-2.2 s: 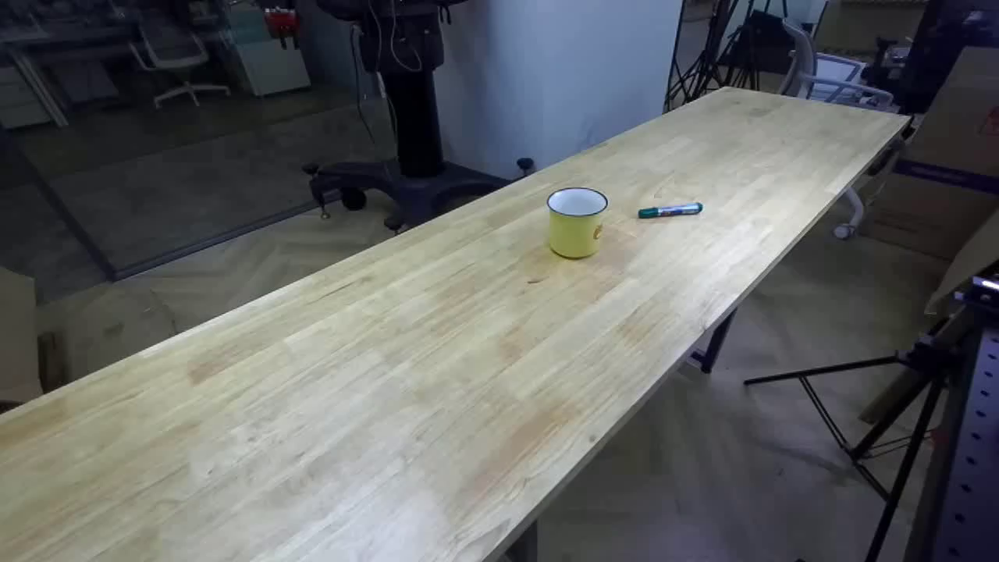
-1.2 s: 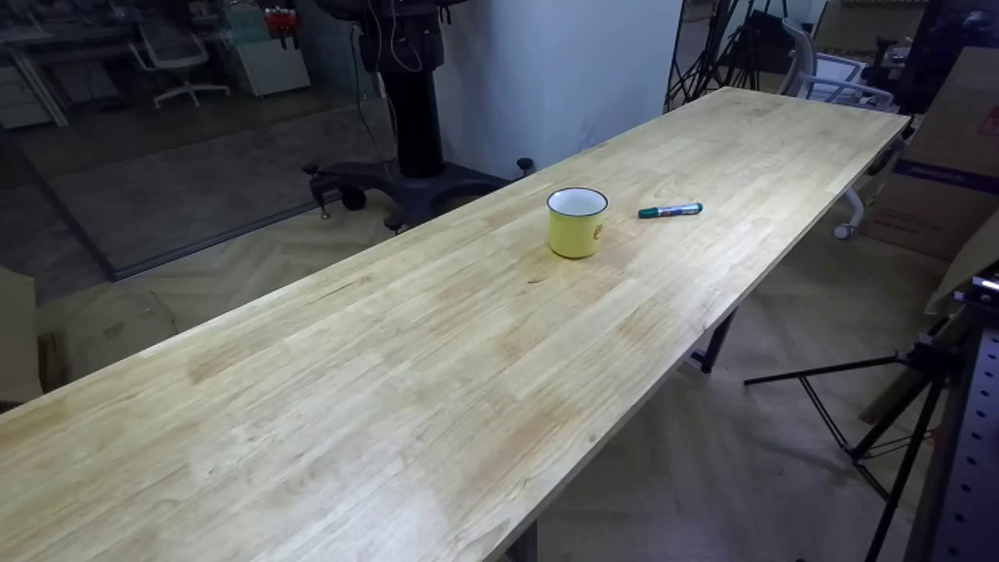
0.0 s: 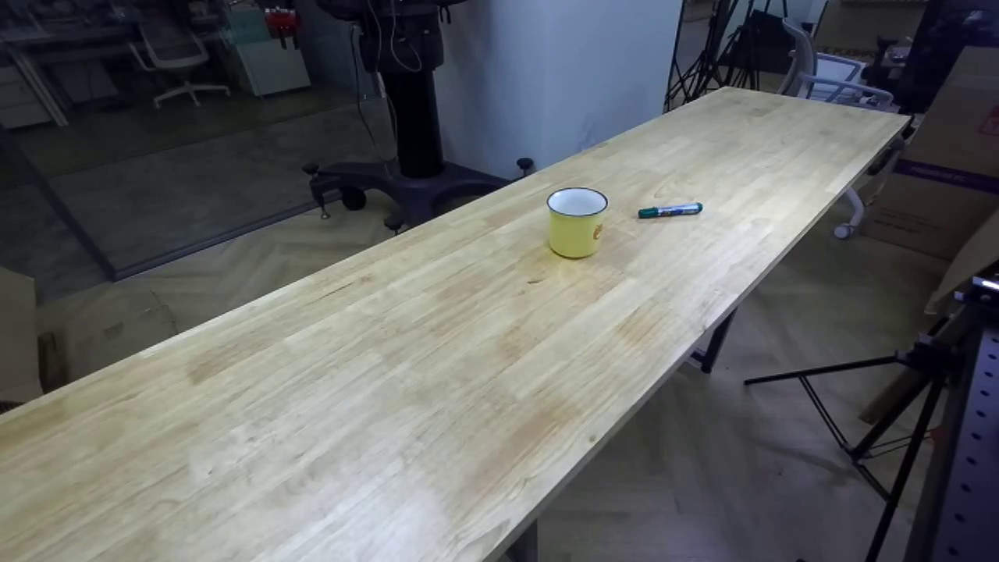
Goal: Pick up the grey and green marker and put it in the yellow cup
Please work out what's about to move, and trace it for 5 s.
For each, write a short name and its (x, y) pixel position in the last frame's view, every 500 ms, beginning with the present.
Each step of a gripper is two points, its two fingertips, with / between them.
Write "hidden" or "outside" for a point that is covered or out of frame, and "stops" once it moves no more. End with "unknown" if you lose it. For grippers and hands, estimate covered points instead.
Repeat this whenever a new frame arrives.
gripper: outside outside (853, 12)/(838, 28) (833, 21)/(815, 38) (767, 37)/(749, 64) (698, 103)/(679, 130) (700, 105)/(687, 134) (700, 123)/(706, 155) (693, 128)/(698, 161) (676, 156)/(679, 188) (693, 180)/(696, 209)

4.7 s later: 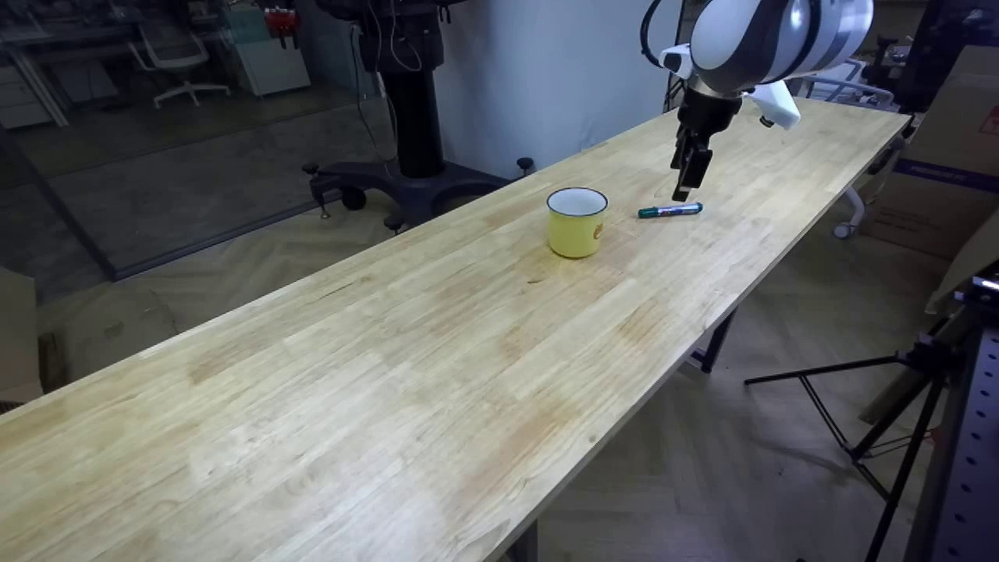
grey and green marker: (670, 211) (670, 211) (670, 211) (670, 211) (670, 211) (670, 211) (671, 211) (659, 176) (645, 136) (628, 103) (622, 102)
gripper: (677, 167)/(679, 197) (700, 183)/(705, 211) (694, 185)/(703, 214) (678, 182)/(691, 208) (671, 199)/(689, 222) (673, 208)/(682, 219) (676, 210)/(680, 215) (673, 194)/(676, 200) (654, 141)/(657, 147) (631, 100)/(635, 105) (630, 102)/(633, 107)

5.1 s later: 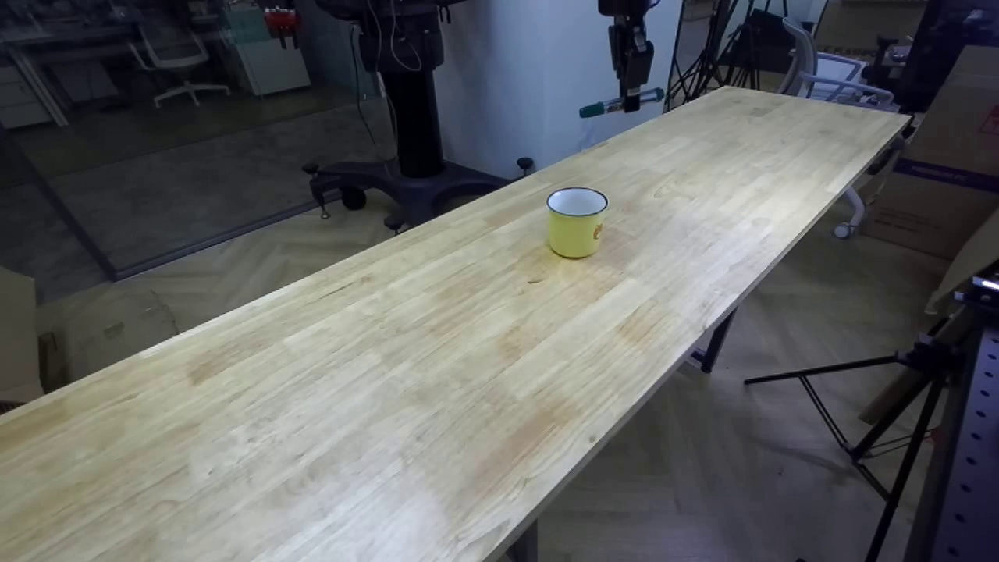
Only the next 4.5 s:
grey and green marker: (621, 103) (575, 144) (556, 165) (553, 177) (559, 183) (565, 187) (569, 186) (570, 183) (571, 185) (570, 207)
gripper: (627, 104)/(631, 109) (581, 144)/(582, 151) (556, 175)/(556, 182) (555, 174)/(555, 182) (563, 181)/(563, 189) (573, 189)/(573, 197) (575, 186)/(575, 195) (576, 185)/(576, 193) (578, 184)/(579, 193) (576, 173)/(581, 198)

